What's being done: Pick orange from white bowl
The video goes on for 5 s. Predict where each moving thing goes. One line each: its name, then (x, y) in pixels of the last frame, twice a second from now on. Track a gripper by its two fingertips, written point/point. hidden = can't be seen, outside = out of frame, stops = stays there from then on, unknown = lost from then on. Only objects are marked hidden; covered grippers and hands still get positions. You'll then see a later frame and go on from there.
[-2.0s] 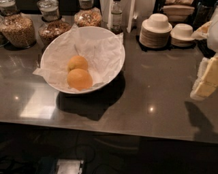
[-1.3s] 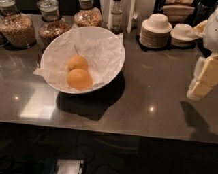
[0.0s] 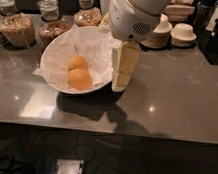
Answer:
robot gripper with yellow fingers: (117, 90)/(99, 30) (93, 81)/(83, 27) (74, 75)/(68, 24) (68, 73)/(63, 25) (67, 73)/(64, 26) (75, 77)/(75, 34) (80, 76)/(82, 39) (80, 79)/(82, 41) (80, 81)/(81, 43) (86, 85)/(88, 51) (85, 83)/(87, 57)

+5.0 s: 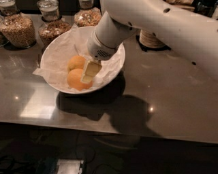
robot gripper with yellow fingers: (85, 83)/(87, 57) (84, 79)/(85, 62) (84, 76)/(85, 66) (83, 86)/(84, 57) (81, 87)/(84, 56) (83, 81)/(85, 58) (80, 82)/(83, 54) (76, 84)/(81, 56) (77, 84)/(82, 57) (79, 88)/(85, 62) (77, 90)/(85, 65)

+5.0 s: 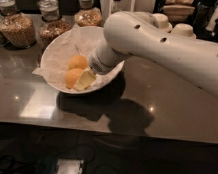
large orange: (78, 79) (76, 79) (75, 77) (74, 75) (74, 74) (72, 74) stops
robot gripper with yellow fingers: (77, 90)/(85, 65) (74, 89)/(84, 65) (72, 87)/(82, 65) (70, 85)/(80, 64) (71, 85)/(81, 64) (70, 85)/(80, 62) (71, 84)/(80, 61) (71, 84)/(81, 60) (72, 84)/(81, 59) (72, 66)/(79, 50) (80, 44)/(85, 35)

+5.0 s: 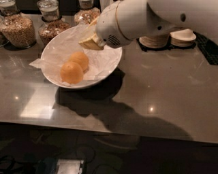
robot gripper with yellow fingers: (80, 44)/(85, 35) (85, 38)/(88, 29) (84, 38)/(88, 29) (79, 56)/(88, 12) (77, 64)/(86, 5) (76, 66)/(85, 17) (76, 69)/(86, 32) (75, 72)/(85, 43) (71, 76)/(82, 49) (70, 75)/(80, 51) (70, 73)/(79, 54)

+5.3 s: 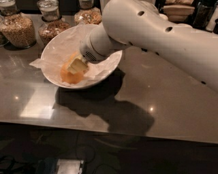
robot gripper with yellow fingers: (69, 72)/(78, 55) (67, 71)/(77, 55) (60, 75)/(77, 51) (57, 77)/(78, 48) (63, 70)/(75, 56) (63, 73)/(77, 57) (64, 74)/(79, 59) (62, 74)/(78, 58) (61, 75)/(79, 58) (60, 77)/(80, 59) (60, 79)/(81, 59)

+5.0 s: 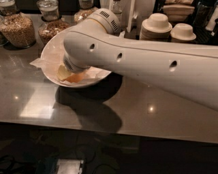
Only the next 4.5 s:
large orange: (73, 72) (75, 70) (76, 70) (76, 70) (76, 70) (76, 70) (75, 63) (74, 54) (71, 56) (70, 55)
white bowl with paper liner: (81, 56) (81, 55) (81, 54) (81, 54) (81, 54) (81, 54) (81, 53) (80, 51) stops
robot gripper with yellow fingers: (60, 79)/(81, 59) (62, 79)/(83, 60) (65, 79)/(84, 62) (65, 79)/(84, 62) (65, 79)/(84, 62) (65, 79)/(84, 61) (64, 71)/(80, 55) (64, 59)/(74, 47) (59, 66)/(70, 49) (58, 66)/(69, 47)

